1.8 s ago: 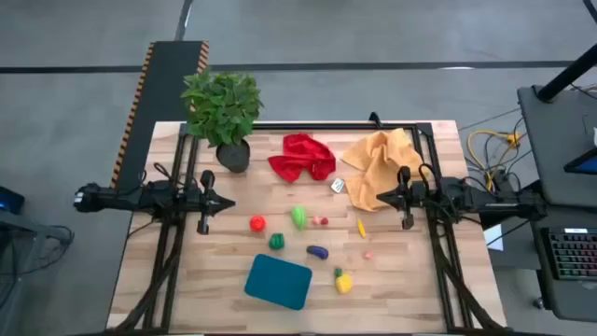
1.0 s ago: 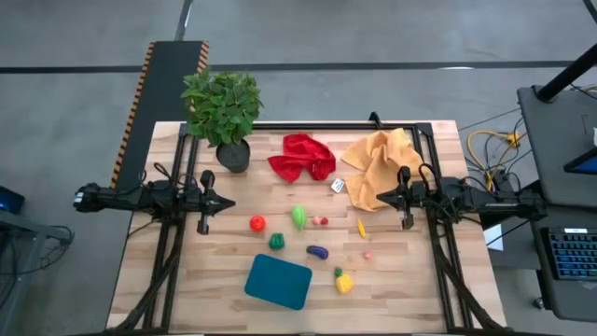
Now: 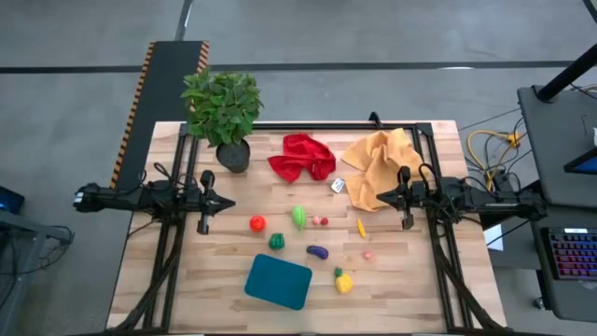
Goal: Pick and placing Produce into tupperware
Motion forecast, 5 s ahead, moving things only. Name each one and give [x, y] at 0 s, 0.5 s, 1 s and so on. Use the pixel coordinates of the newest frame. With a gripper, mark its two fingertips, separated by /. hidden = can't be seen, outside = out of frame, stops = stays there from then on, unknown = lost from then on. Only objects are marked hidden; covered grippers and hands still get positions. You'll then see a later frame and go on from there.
robot's left gripper: [234, 203]/[234, 203] [234, 203]/[234, 203] [234, 203]/[234, 203] [234, 203]/[234, 203] [234, 203]/[234, 203] [234, 203]/[234, 203] [234, 203]/[234, 203] [234, 202]/[234, 202] [229, 196]/[229, 196] [220, 182]/[220, 192] [212, 173]/[214, 188]
robot's right gripper: [376, 196]/[376, 196] [376, 196]/[376, 196] [376, 196]/[376, 196] [376, 196]/[376, 196] [376, 196]/[376, 196] [376, 196]/[376, 196] [376, 196]/[376, 196] [376, 196]/[376, 196] [388, 185]/[388, 184] [416, 187]/[413, 171] [371, 162]/[373, 153]

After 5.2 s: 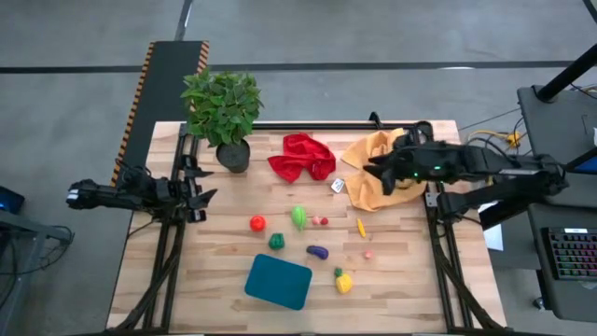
yellow toy banana: [361, 227] [361, 227] [361, 227] hidden hidden hidden hidden hidden hidden [317, 235] [305, 253]
robot's right gripper: [362, 167]/[367, 161] [357, 191]/[365, 186] [355, 222]/[366, 214] [359, 226]/[370, 220] [353, 228]/[364, 223] [355, 229]/[363, 225] [359, 228]/[361, 227] [353, 225]/[354, 225] [331, 219]/[331, 219] [311, 235]/[311, 235] [298, 254]/[298, 254]

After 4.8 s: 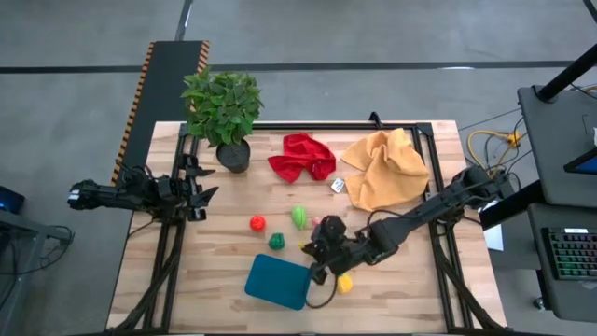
yellow toy banana: [308, 248] [301, 262] [295, 274] [296, 276] [292, 277] [289, 278] stops
robot's left gripper: [213, 171]/[216, 185] [199, 164]/[203, 179] [189, 160]/[193, 174] stops
robot's right gripper: [302, 248]/[303, 248] [291, 266]/[291, 265] [294, 276]/[294, 276] [293, 275]/[294, 275] [292, 277]/[294, 271] [325, 258]/[329, 250] [364, 255]/[372, 250] [365, 257]/[382, 253] [360, 258]/[375, 255] [359, 255]/[372, 252] [359, 253]/[368, 251]

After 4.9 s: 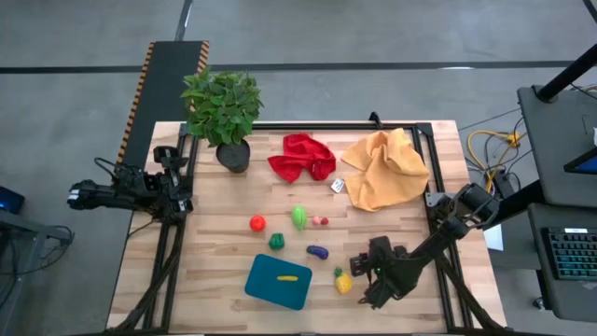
small pink toy fruit: hidden hidden hidden hidden hidden hidden hidden [318, 295] [309, 296] [305, 288] hidden
robot's right gripper: [360, 253]/[370, 251] [362, 256]/[367, 255] [361, 258]/[364, 257] [348, 259]/[351, 256] [336, 266]/[338, 263] [341, 275]/[343, 271] [337, 285]/[338, 280] [314, 298]/[312, 293] [306, 299]/[305, 294] [300, 285]/[300, 280] [293, 280]/[293, 275]

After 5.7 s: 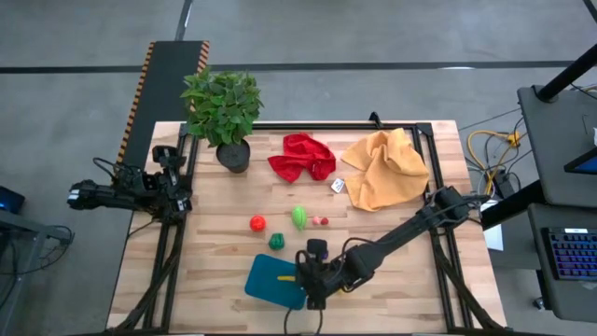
robot's right gripper: [298, 276]/[298, 272] [301, 276]/[302, 272] [301, 276]/[302, 271] [300, 277]/[302, 265] [297, 283]/[298, 268] [323, 275]/[329, 261] [334, 284]/[345, 269] [340, 281]/[358, 267] [333, 289]/[350, 275] stops

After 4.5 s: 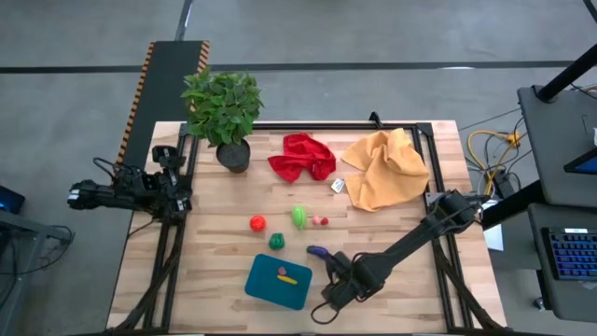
robot's right gripper: [333, 289]/[349, 275] [336, 287]/[350, 276] [339, 285]/[349, 277] [338, 288]/[346, 279] [333, 290]/[340, 279] [330, 287]/[335, 275] [306, 280]/[310, 266] [292, 275]/[296, 261] [290, 282]/[292, 269] stops

